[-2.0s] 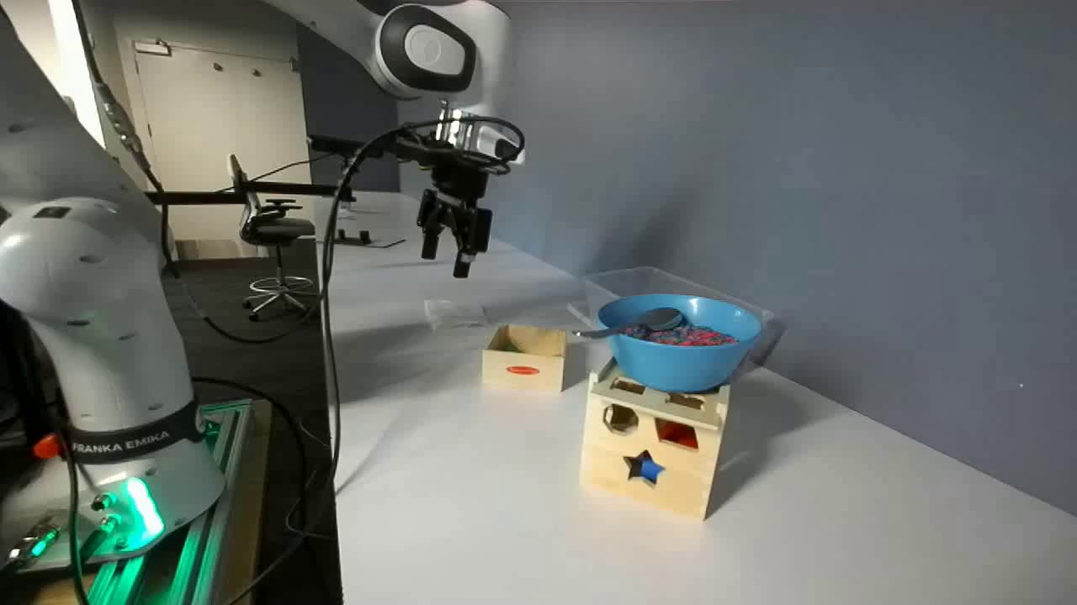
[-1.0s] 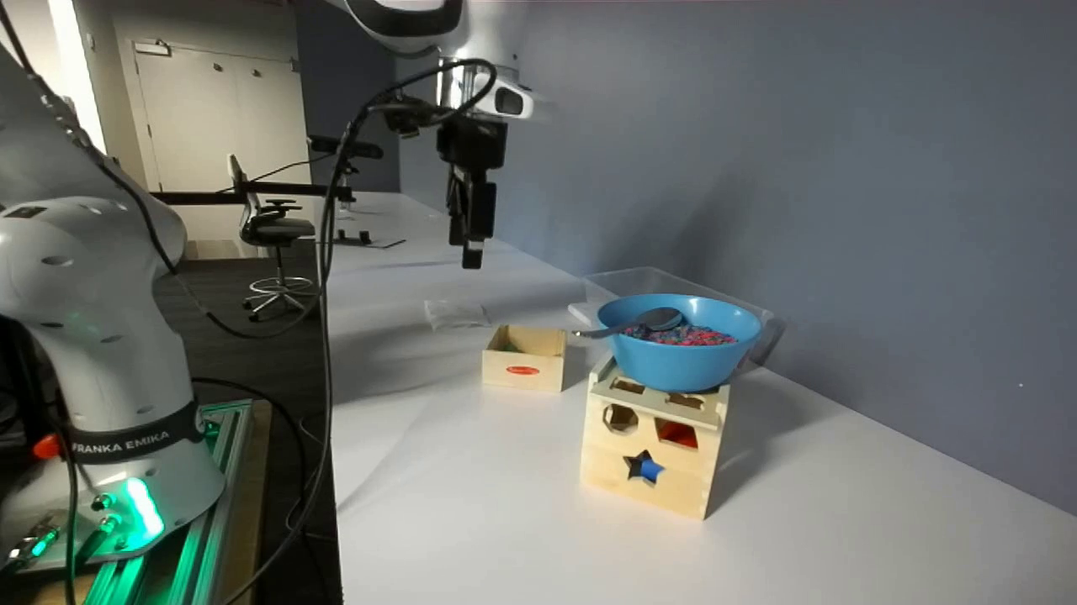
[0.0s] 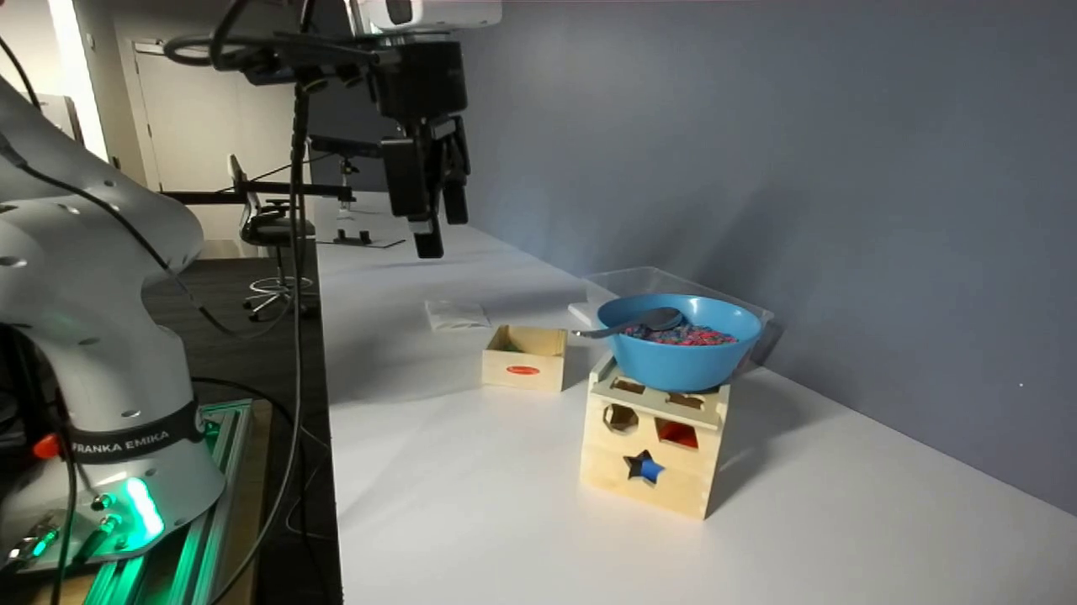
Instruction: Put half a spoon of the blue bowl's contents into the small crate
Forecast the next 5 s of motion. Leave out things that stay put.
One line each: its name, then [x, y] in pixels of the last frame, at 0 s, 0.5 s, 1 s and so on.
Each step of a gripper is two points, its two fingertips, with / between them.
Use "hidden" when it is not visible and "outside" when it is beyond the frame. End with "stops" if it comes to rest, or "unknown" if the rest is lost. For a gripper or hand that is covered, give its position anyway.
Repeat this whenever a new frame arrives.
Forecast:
gripper: [432, 256]/[458, 226] [429, 296]/[473, 252] [474, 303]/[518, 246] [481, 353]/[529, 286] [485, 371]/[535, 299] [528, 380]/[561, 298] [540, 374]/[566, 291] [549, 378]/[576, 297] [558, 387]/[587, 304] [573, 382]/[600, 300] [576, 385]/[602, 304]

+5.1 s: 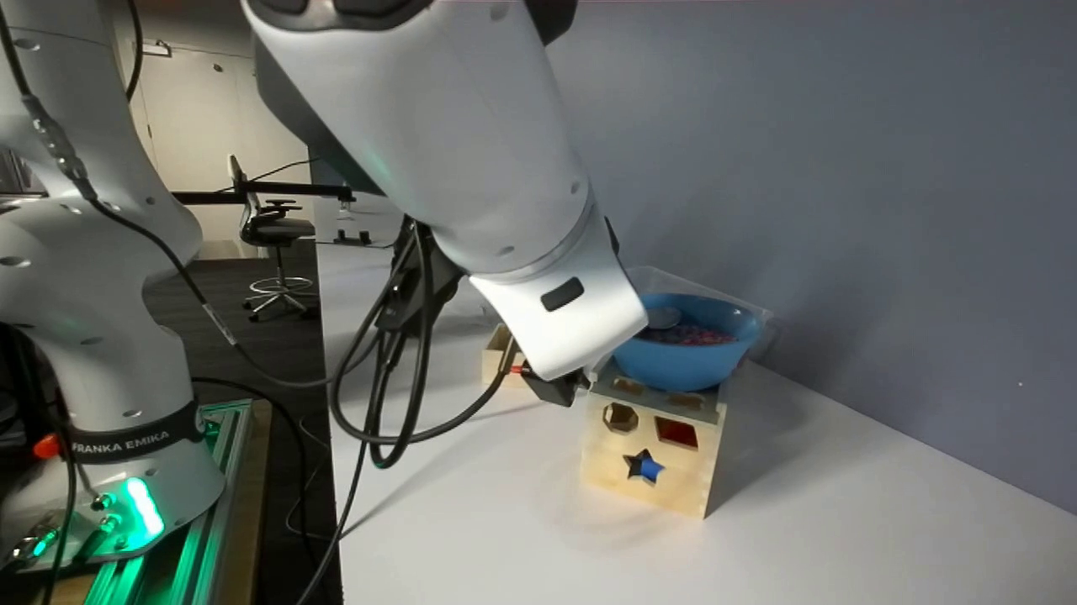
metal spoon: [636, 324] [636, 324] [636, 324] [636, 324] [639, 317] [641, 300] [637, 271] [630, 254] [638, 236] [658, 232] [677, 227]
gripper: [576, 385]/[602, 304] [590, 370]/[613, 290] [596, 367]/[622, 284] [584, 353]/[609, 274] [588, 340]/[602, 298] [601, 294]/[602, 289] [593, 262]/[594, 258] [586, 218]/[587, 213] [581, 216]/[582, 210] [540, 164]/[540, 158] [660, 181]/[658, 176]

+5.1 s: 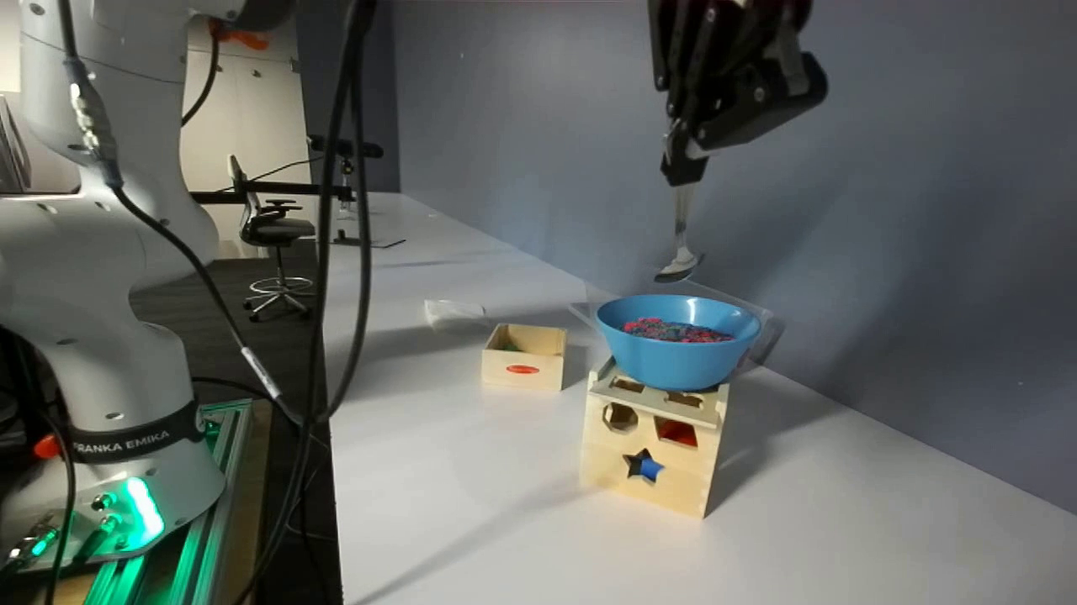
metal spoon: [680, 227] [725, 239] [734, 256] [735, 274] [738, 281] [742, 285] [730, 294] [715, 304] [703, 313] [696, 318] [689, 323]
gripper: [677, 184]/[674, 179] [717, 192]/[713, 187] [759, 194]/[755, 190] [750, 219]/[744, 216] [762, 221]/[756, 218] [763, 232]/[757, 229] [750, 246]/[744, 243] [732, 265]/[727, 262] [717, 285]/[712, 282] [705, 300]/[702, 296] [694, 317]/[691, 313]

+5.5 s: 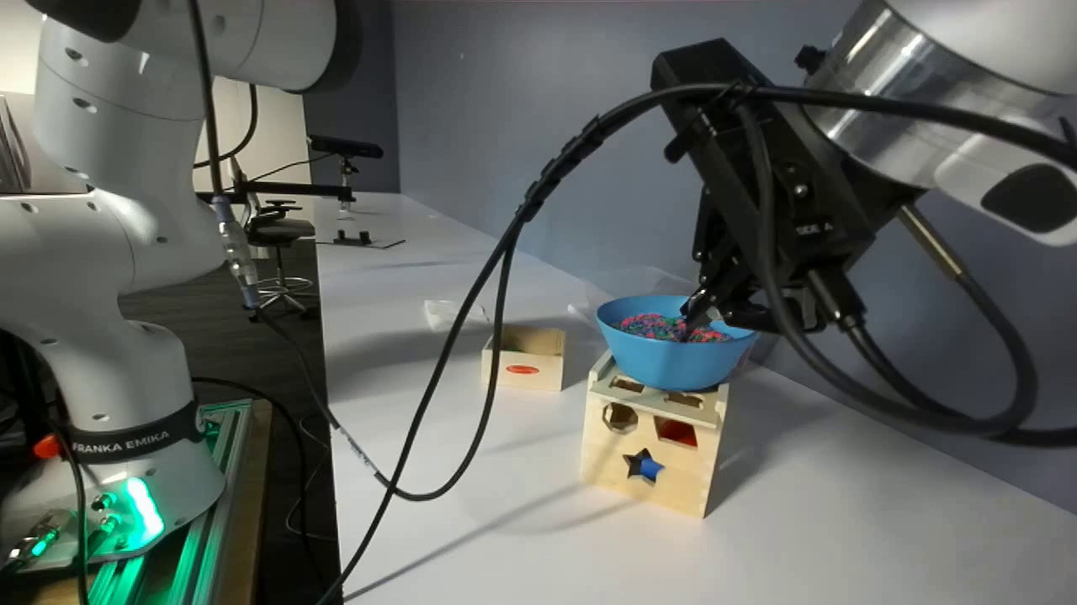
metal spoon: [683, 328] [680, 332] [680, 334] [680, 336] [681, 337] [680, 330] [678, 315] [680, 314] [680, 305] [680, 293] [680, 282]
gripper: [691, 326]/[689, 321] [688, 333]/[686, 328] [686, 336]/[685, 331] [688, 340]/[686, 334] [691, 342]/[690, 337] [693, 330]/[691, 325] [689, 316]/[688, 310] [688, 317]/[687, 312] [697, 308]/[696, 302] [694, 294]/[693, 288] [690, 288]/[689, 283]

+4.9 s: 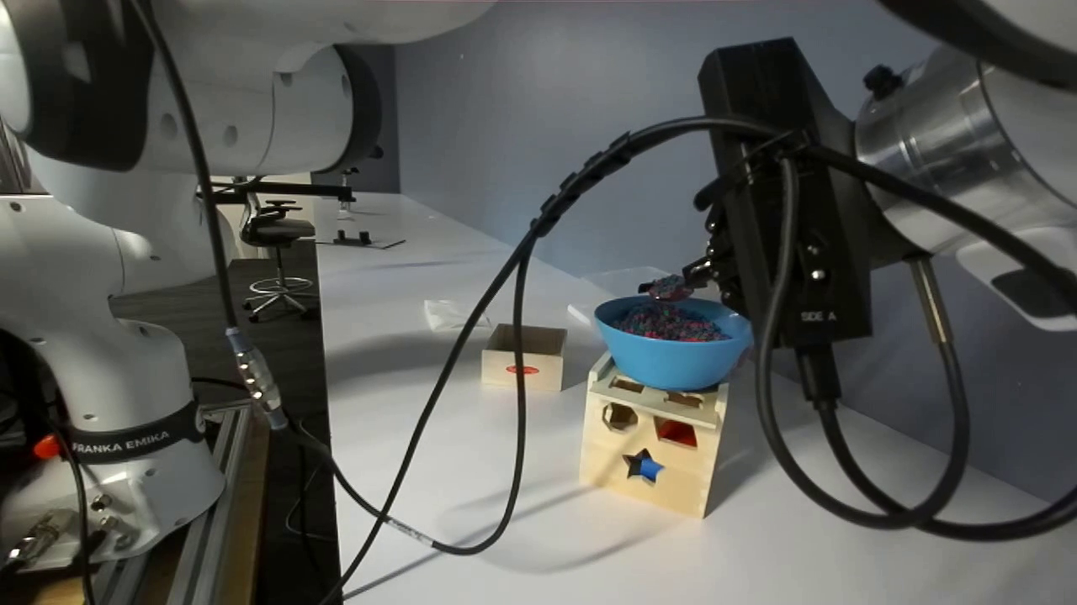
metal spoon: [680, 282] [681, 278] [681, 274] [680, 266] [676, 249] [662, 238] [654, 230] [650, 225] [649, 225] [642, 227] [625, 230]
gripper: [691, 289]/[690, 283] [689, 286]/[688, 281] [691, 280]/[690, 275] [691, 268]/[690, 262] [687, 251]/[686, 246] [675, 241]/[674, 236] [666, 234]/[665, 229] [663, 226]/[662, 221] [663, 226]/[662, 221] [660, 229]/[659, 224] [646, 230]/[644, 226]

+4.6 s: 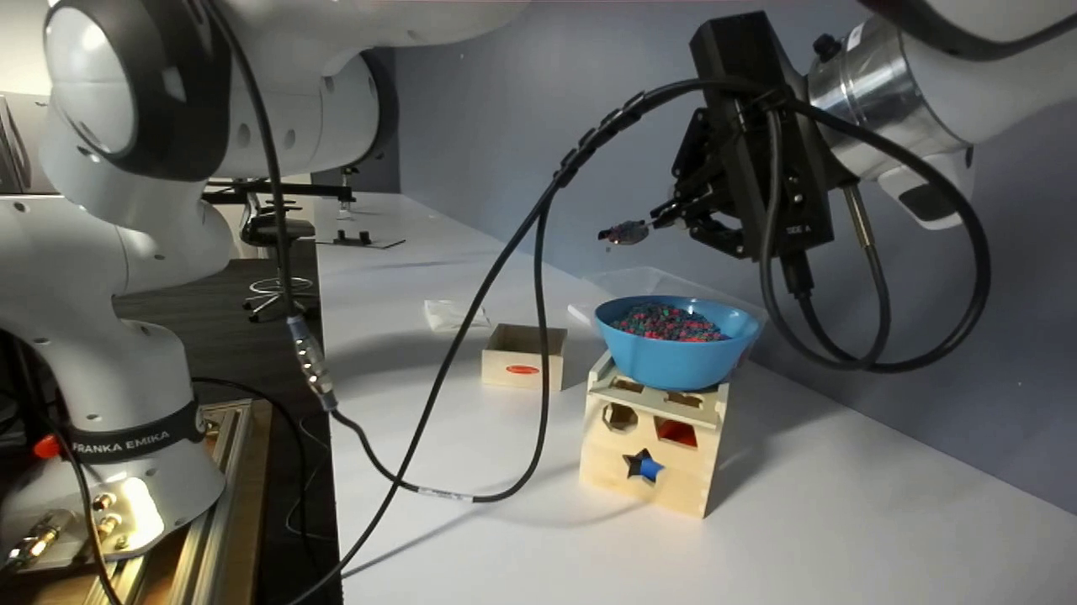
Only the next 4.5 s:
metal spoon: [641, 227] [620, 231] [601, 236] [586, 239] [573, 242] [568, 244] [563, 246] [560, 248] [558, 254] [557, 260]
gripper: [658, 229]/[656, 224] [643, 230]/[642, 226] [622, 240]/[621, 236] [608, 244]/[607, 240] [601, 241]/[600, 237] [596, 241]/[595, 238] [594, 240]/[593, 236] [592, 241]/[591, 237] [592, 246]/[590, 242] [590, 251]/[588, 248]

